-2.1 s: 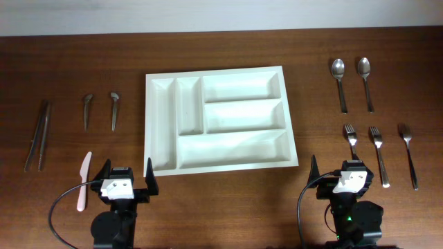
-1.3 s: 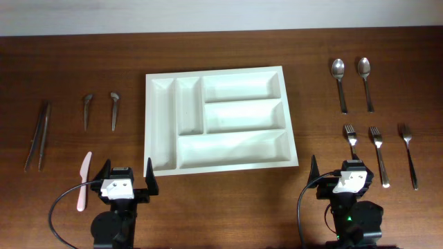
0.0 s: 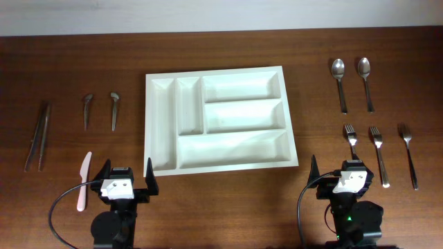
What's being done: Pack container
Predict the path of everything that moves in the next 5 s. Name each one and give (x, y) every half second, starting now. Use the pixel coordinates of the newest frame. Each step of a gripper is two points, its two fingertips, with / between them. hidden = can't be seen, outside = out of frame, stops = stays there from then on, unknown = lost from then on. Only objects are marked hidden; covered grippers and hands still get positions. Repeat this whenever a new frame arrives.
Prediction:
robot's right gripper: (314, 156)/(352, 155) (314, 156)/(352, 155) (314, 156)/(352, 155) (314, 153)/(351, 152) (357, 109)/(405, 110) (369, 49)/(412, 49) (339, 66)/(369, 62) (334, 75)/(364, 74) (332, 78)/(361, 79) (328, 86)/(355, 83) (326, 87)/(352, 83)

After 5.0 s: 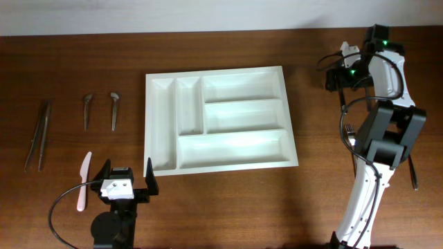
large metal spoon: (340, 84) (340, 84) (341, 85) (341, 86) (340, 79) (341, 67) (319, 57) (270, 53) (260, 63) (255, 80) (245, 81)
robot's right gripper: (326, 87)/(352, 83) (330, 84)/(348, 82) (338, 83)/(341, 83) (339, 83)/(339, 83) (337, 84)/(337, 84) (346, 51)/(346, 51) (314, 51)/(315, 52) (269, 50)/(269, 50) (259, 60)/(259, 60) (258, 77)/(258, 77) (247, 77)/(247, 77)

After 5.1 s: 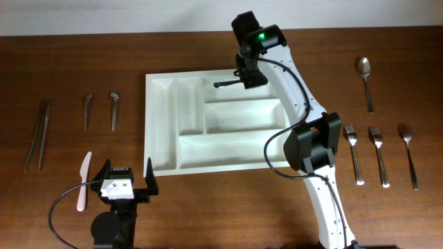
large metal spoon: (243, 82) (243, 88) (242, 93) stops
robot's right gripper: (247, 79)/(247, 80) (246, 84)/(247, 86) (243, 78)/(245, 86) (259, 44)/(266, 73) (331, 30)/(349, 59) (375, 48)/(414, 53) (387, 57)/(423, 54) (354, 73)/(383, 71) (347, 84)/(376, 83) (352, 84)/(381, 84) (350, 88)/(377, 89)

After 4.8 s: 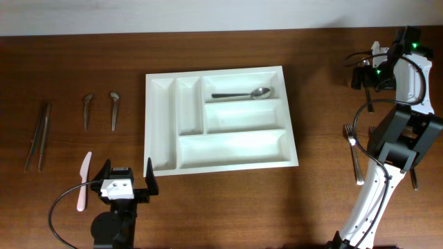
large metal spoon: (366, 83) (366, 83) (366, 83) (364, 84) (365, 78) (348, 55) (301, 52) (266, 58) (248, 67) (246, 76) (241, 87)
robot's right gripper: (352, 85)/(380, 85) (350, 88)/(377, 89) (359, 85)/(369, 85) (363, 85)/(363, 85) (366, 80)/(366, 80) (347, 48)/(347, 48) (297, 52)/(297, 52) (253, 60)/(253, 60) (248, 66)/(248, 66) (248, 78)/(248, 78) (248, 86)/(249, 87)

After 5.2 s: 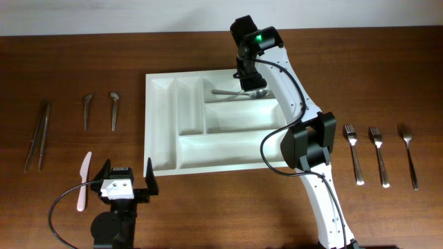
robot's right gripper: (246, 79)/(248, 87) (242, 63)/(247, 79) (290, 14)/(319, 31) (336, 31)/(376, 30) (346, 100)/(386, 94) (365, 141)/(399, 140) (345, 165)/(376, 163) (345, 160)/(375, 158) (342, 154)/(372, 152) (340, 156)/(369, 155) (341, 157)/(365, 156)

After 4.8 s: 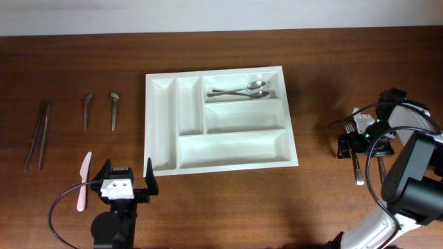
metal fork: (354, 153) (354, 153) (354, 154) (338, 136) (319, 112) (300, 89) (271, 89) (263, 95) (255, 100) (252, 105) (248, 110)
robot's right gripper: (339, 157)/(368, 156) (347, 157)/(359, 156) (353, 157)/(354, 157) (354, 157)/(354, 157) (348, 108)/(349, 108) (298, 90)/(299, 90) (261, 92)/(261, 92) (263, 93)/(263, 93) (250, 100)/(250, 100) (250, 112)/(250, 112) (246, 111)/(246, 111)

